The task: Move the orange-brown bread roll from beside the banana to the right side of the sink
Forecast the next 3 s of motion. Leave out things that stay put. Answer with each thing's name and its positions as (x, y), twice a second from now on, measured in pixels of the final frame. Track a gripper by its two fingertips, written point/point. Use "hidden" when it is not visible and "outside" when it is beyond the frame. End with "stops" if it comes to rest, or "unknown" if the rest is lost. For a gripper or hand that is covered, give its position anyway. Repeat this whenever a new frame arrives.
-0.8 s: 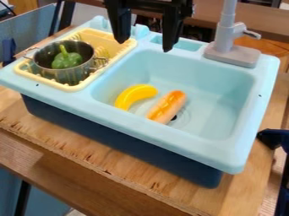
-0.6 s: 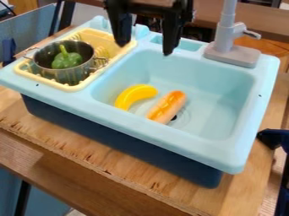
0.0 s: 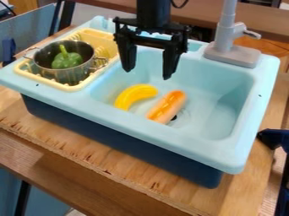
orange-brown bread roll: (167, 108) (167, 108) (167, 108) (166, 109) (172, 93) (186, 96) (199, 113)
black robot gripper: (128, 71)/(166, 79) (136, 88)/(170, 96) (143, 103)/(176, 110) (150, 111)/(175, 118) (159, 96)/(185, 102) (173, 99)/(200, 103) (186, 115)/(212, 120)

